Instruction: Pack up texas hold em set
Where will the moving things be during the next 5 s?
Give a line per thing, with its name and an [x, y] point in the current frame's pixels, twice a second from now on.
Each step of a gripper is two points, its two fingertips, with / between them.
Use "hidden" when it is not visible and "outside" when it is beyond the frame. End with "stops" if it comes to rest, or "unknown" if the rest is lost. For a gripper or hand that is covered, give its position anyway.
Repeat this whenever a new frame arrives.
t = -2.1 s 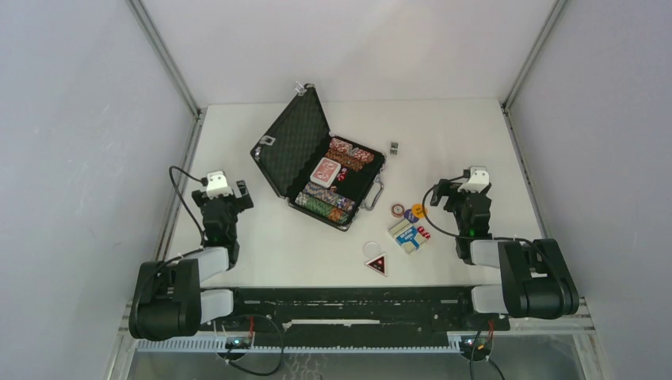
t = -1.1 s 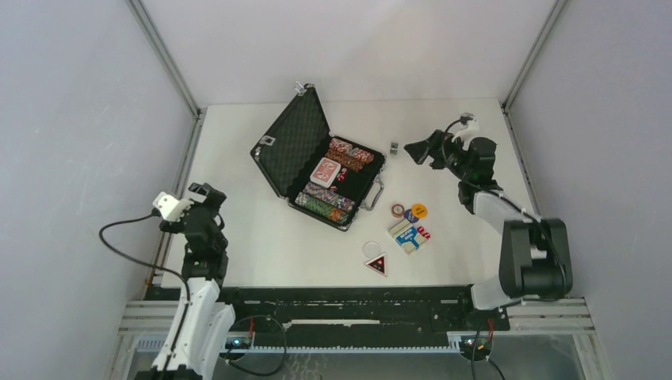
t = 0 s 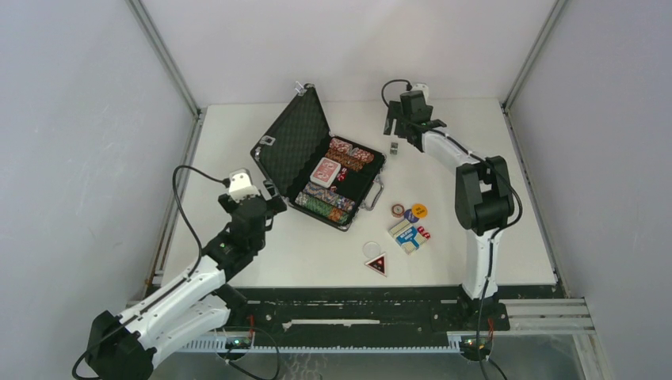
dark green poker chip stack: [394, 148] [394, 148] [395, 148] [397, 154] [404, 166] [408, 172] [410, 176] [410, 176] [409, 178] [406, 175] hidden
robot's left gripper: [247, 198]/[275, 189] [247, 199]/[275, 190] [247, 198]/[275, 189] [248, 198]/[275, 189] [254, 199]/[280, 190] [255, 199]/[282, 191] [256, 199]/[283, 192] [257, 205]/[283, 198] [259, 204]/[282, 198] [260, 202]/[288, 195] [289, 171]/[315, 166]
robot's right gripper: [390, 128]/[413, 130] [389, 136]/[412, 138] [393, 143]/[405, 144] [400, 145]/[400, 145] [407, 164]/[408, 164] [405, 168]/[421, 175] [402, 165]/[421, 169] [407, 174]/[418, 176] [406, 176]/[417, 177] [397, 175]/[409, 176] [380, 189]/[392, 187]

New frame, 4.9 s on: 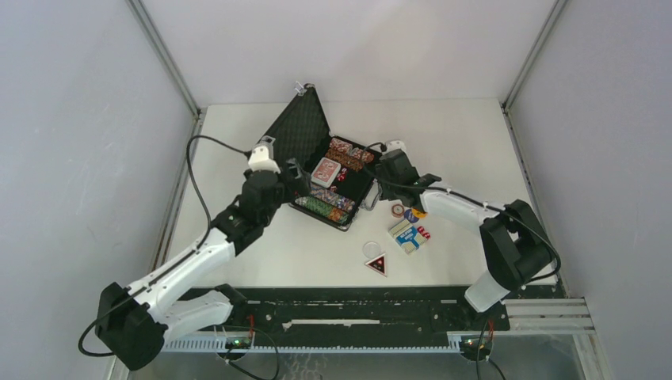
dark green poker chip stack: hidden [370, 202] [364, 206] [360, 208] [360, 208] [360, 208] [360, 208] [360, 208] [360, 207] [362, 190] [358, 163]
robot's left gripper: [281, 181]/[309, 175] [307, 170]/[328, 166] [332, 178]/[346, 177] [346, 193]/[358, 191] [353, 203]/[362, 202] [359, 203]/[362, 203] [359, 205]/[364, 204] [362, 206]/[365, 206] [364, 207]/[366, 206] [362, 189]/[365, 188] [359, 167]/[363, 167]
robot's right gripper: [383, 189]/[395, 187] [376, 191]/[387, 186] [359, 203]/[368, 195] [357, 209]/[365, 200] [357, 209]/[365, 200] [358, 209]/[366, 200] [358, 210]/[366, 202] [359, 211]/[367, 203] [355, 212]/[372, 194] [358, 204]/[379, 186] [378, 183]/[401, 174]

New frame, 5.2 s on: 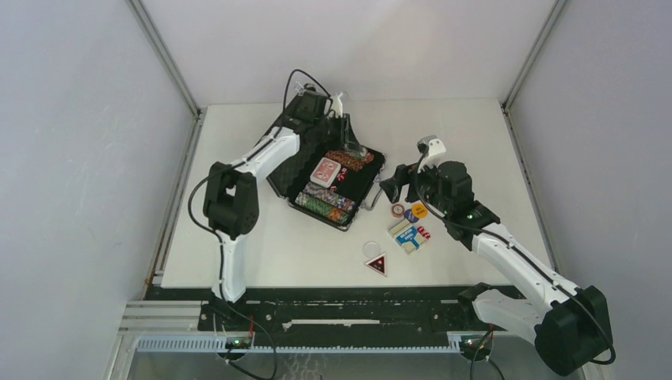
dark green poker chip stack: [357, 152] [357, 158] [360, 160] [364, 161] [364, 163] stops
robot's left gripper: [357, 150]/[361, 150] [356, 157]/[360, 157] [369, 161]/[373, 161] [364, 160]/[369, 160] [362, 159]/[366, 160] [355, 156]/[365, 158] [351, 154]/[363, 156] [353, 151]/[366, 155] [325, 160]/[341, 162] [302, 183]/[320, 184] [303, 181]/[322, 182]
robot's right gripper: [380, 183]/[402, 176] [381, 188]/[403, 182] [381, 192]/[402, 186] [383, 194]/[404, 188] [382, 195]/[402, 189] [380, 196]/[401, 190] [380, 196]/[401, 190] [382, 197]/[402, 192] [378, 168]/[378, 168] stops

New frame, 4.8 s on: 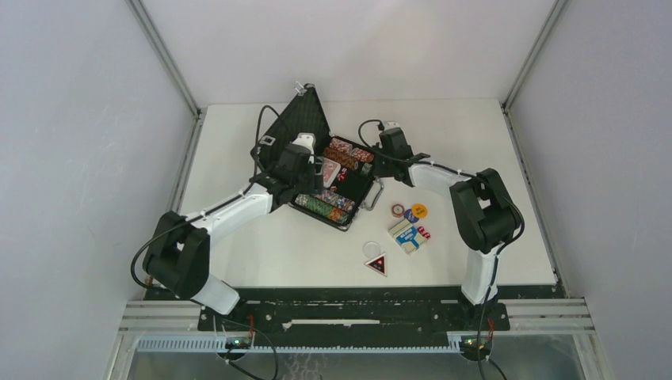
red poker chip stack: [397, 210] [397, 210] [397, 210] [397, 210] [397, 210] [397, 210] [395, 210] [393, 202] [378, 206] [368, 211] [366, 212]
robot's left gripper: [303, 181]/[322, 182] [303, 182]/[322, 183] [303, 182]/[322, 183] [304, 182]/[323, 184] [307, 182]/[326, 184] [315, 185]/[334, 187] [314, 186]/[334, 188] [319, 188]/[339, 191] [344, 191]/[361, 195] [350, 194]/[364, 195] [355, 204]/[367, 204]
robot's right gripper: [375, 169]/[375, 169] [370, 167]/[370, 167] [363, 167]/[363, 167] [364, 170]/[364, 170] [374, 179]/[398, 177] [384, 204]/[406, 201] [389, 209]/[400, 208] [389, 201]/[400, 201] [376, 202]/[387, 199] [364, 213]/[374, 207] [363, 213]/[372, 206]

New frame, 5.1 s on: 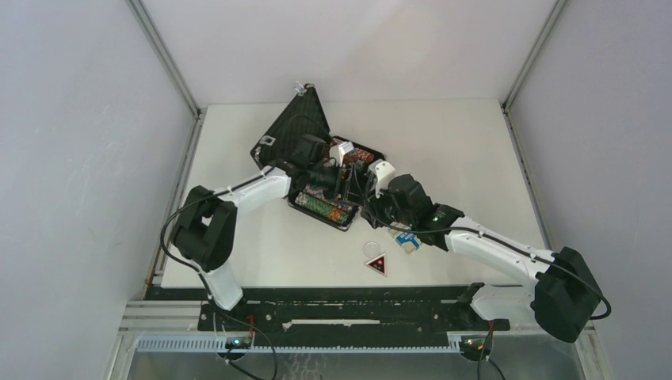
red poker chip stack: [365, 212] [365, 212] [365, 212] [365, 212] [366, 204] [371, 171] [372, 146] [372, 150] [372, 153] stops
robot's left gripper: [356, 204]/[367, 204] [363, 207]/[370, 207] [368, 207]/[371, 207] [369, 207]/[371, 207] [369, 207]/[371, 207] [375, 157]/[377, 157] [368, 141]/[370, 141] [369, 141]/[372, 141] [374, 147]/[377, 147] [374, 151]/[376, 151] [373, 152]/[376, 152]
robot's right gripper: [362, 213]/[372, 206] [362, 213]/[371, 206] [361, 214]/[371, 207] [361, 214]/[371, 207] [360, 207]/[384, 194] [401, 187]/[426, 186] [397, 192]/[420, 191] [396, 194]/[419, 193] stops

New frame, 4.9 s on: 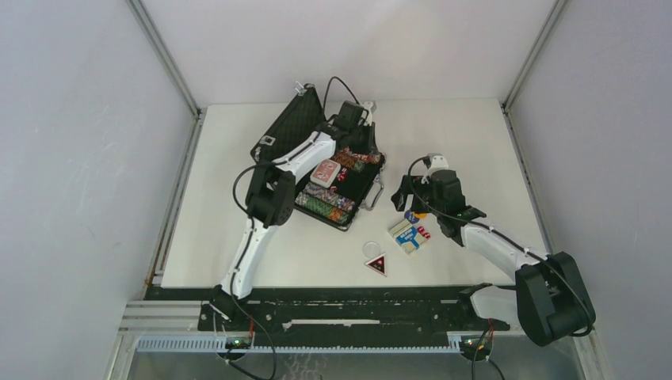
robot's left gripper: [374, 152]/[376, 152] [371, 151]/[373, 151] [362, 146]/[365, 146] [360, 146]/[366, 146] [353, 143]/[366, 144] [344, 141]/[361, 143] [320, 149]/[340, 151] [302, 177]/[322, 177] [301, 180]/[320, 181] [304, 182]/[323, 182] [306, 183]/[325, 184]
robot's right gripper: [393, 197]/[416, 196] [392, 197]/[415, 197] [392, 198]/[415, 197] [392, 198]/[414, 198] [392, 199]/[414, 198] [393, 199]/[414, 198] [400, 186]/[428, 188] [395, 200]/[420, 200] [383, 223]/[409, 218] [389, 228]/[415, 224] [391, 232]/[418, 226]

